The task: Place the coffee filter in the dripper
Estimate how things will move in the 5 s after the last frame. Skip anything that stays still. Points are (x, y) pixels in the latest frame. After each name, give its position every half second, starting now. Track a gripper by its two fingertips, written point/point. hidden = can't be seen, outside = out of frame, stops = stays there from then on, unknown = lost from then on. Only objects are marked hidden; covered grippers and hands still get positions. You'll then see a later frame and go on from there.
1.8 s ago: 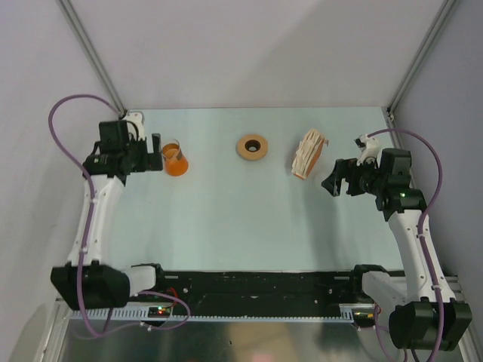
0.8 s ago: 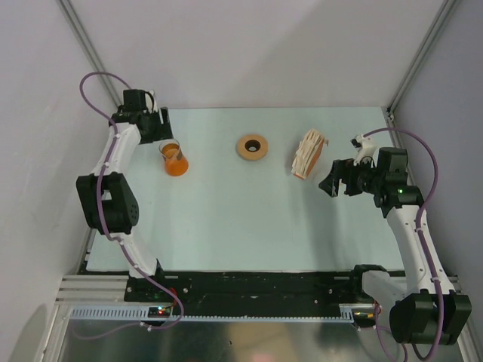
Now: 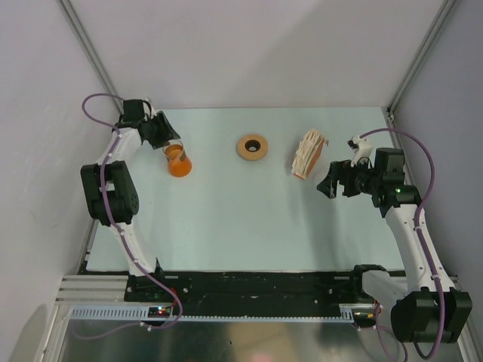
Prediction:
glass carafe with orange base: (177, 160) (198, 169) (226, 185) (237, 195) (240, 199) stops
wooden ring holder: (252, 147) (252, 147) (252, 147) (252, 147) (252, 147) (252, 147) (250, 146) (248, 145) (240, 149) (240, 170) (243, 186)
robot's left gripper: (170, 143)/(179, 138) (190, 151)/(198, 146) (238, 169)/(247, 167) (258, 187)/(268, 188) (212, 138)/(229, 136) (224, 149)/(236, 142) (237, 150)/(245, 141) (243, 145)/(243, 144) (221, 132)/(221, 131) (227, 173)/(227, 172) (231, 183)/(231, 183)

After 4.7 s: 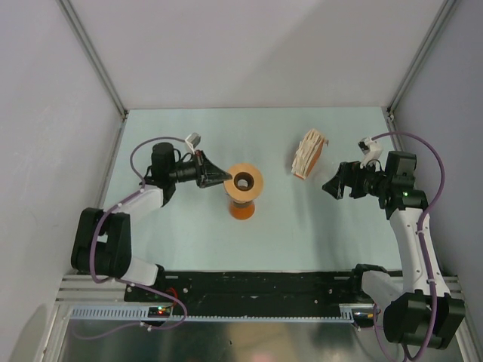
robot's left gripper: (231, 177)/(231, 177) (231, 184)/(231, 184) (228, 182)/(228, 181) (223, 186)/(227, 179) (202, 183)/(215, 175) (174, 167)/(196, 172) (174, 172)/(196, 177) stops
robot's right gripper: (324, 186)/(344, 182) (324, 187)/(344, 182) (323, 187)/(343, 183) (323, 187)/(343, 183) (325, 187)/(345, 182) (343, 168)/(360, 168) (340, 175)/(353, 175) (344, 168)/(347, 168) (347, 168)/(347, 168) (348, 168)/(348, 168) (352, 169)/(352, 169)

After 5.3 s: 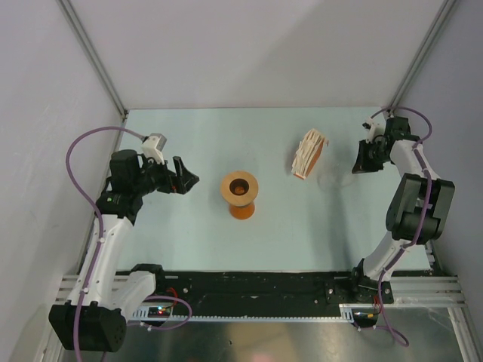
clear glass dripper: (334, 178) (334, 179) (335, 165) (302, 167) (260, 173) (241, 174) (241, 175) stops
robot's left gripper: (176, 174)/(197, 178) (176, 174)/(197, 178) (173, 173)/(195, 177) (168, 171)/(191, 174) (168, 172)/(191, 174) (169, 172)/(192, 174) (178, 175)/(198, 177) (196, 174)/(214, 177) (213, 174)/(225, 176) (224, 178)/(229, 179) (228, 178)/(229, 178)
robot's right gripper: (353, 171)/(354, 171) (350, 175)/(353, 175) (349, 171)/(349, 171) (280, 167)/(280, 167) (251, 165)/(251, 165) (252, 169)/(252, 169) (252, 170)/(252, 170) (251, 172)/(251, 172) stops

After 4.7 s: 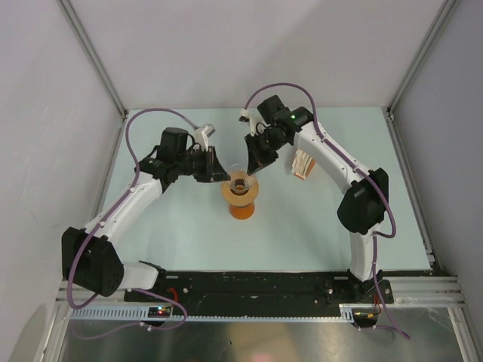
robot's left gripper: (228, 178)/(230, 178) (229, 178)/(229, 178) (229, 178)/(230, 178) (229, 180)/(230, 180) (228, 179)/(231, 179) (221, 181)/(233, 183) (217, 171)/(236, 174) (193, 148)/(216, 156) (192, 155)/(215, 162) stops
robot's right gripper: (250, 174)/(250, 174) (250, 175)/(250, 175) (250, 175)/(250, 175) (250, 176)/(250, 176) (249, 176)/(250, 176) (247, 180)/(253, 177) (246, 173)/(259, 168) (296, 151)/(311, 147) (303, 166)/(314, 166) (302, 157)/(310, 157) (305, 156)/(311, 157)

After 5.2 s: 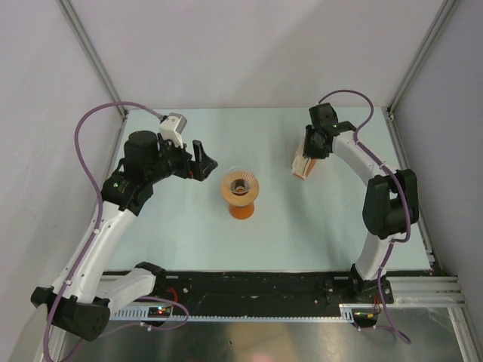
white paper coffee filter: (308, 153) (308, 153) (306, 153) (297, 161) (284, 174) (272, 187) (265, 172) (261, 147) (254, 147) (250, 148) (244, 151)
robot's left gripper: (193, 156)/(216, 163) (194, 157)/(217, 163) (194, 157)/(217, 163) (194, 157)/(217, 163) (200, 154)/(220, 167) (214, 160)/(227, 182) (219, 173)/(230, 194) (224, 154)/(227, 167) (226, 142)/(224, 149) (228, 142)/(225, 147) (225, 146)/(225, 146)
robot's right gripper: (306, 156)/(312, 157) (308, 156)/(311, 157) (309, 158)/(309, 158) (317, 146)/(317, 146) (315, 160)/(315, 160) (296, 193)/(296, 193) (287, 185)/(287, 185) (277, 161)/(277, 161) (271, 160)/(271, 160) (266, 162)/(266, 162) (265, 163)/(265, 163)

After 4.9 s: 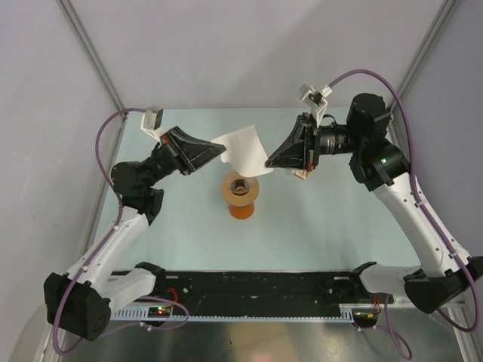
white paper coffee filter: (244, 151) (246, 155) (249, 199) (249, 208) (256, 215) (260, 223) (259, 226) (256, 225) (258, 229) (257, 228) (253, 226)
robot's left gripper: (225, 146)/(225, 146) (228, 152)/(228, 152) (238, 195)/(238, 195) (241, 203)/(241, 203) (227, 185)/(229, 206) (230, 205)/(228, 224) (239, 211)/(235, 231) (239, 219)/(238, 224) (239, 217)/(238, 224) (241, 214)/(240, 221) (243, 209)/(242, 221)
robot's right gripper: (265, 163)/(265, 163) (287, 172)/(295, 148) (282, 216)/(281, 182) (256, 216)/(255, 195) (257, 207)/(257, 207) (264, 225)/(264, 225) (262, 223)/(262, 223) (259, 221)/(259, 221) (261, 226)/(261, 226) (261, 226)/(261, 226) (255, 221)/(255, 221)

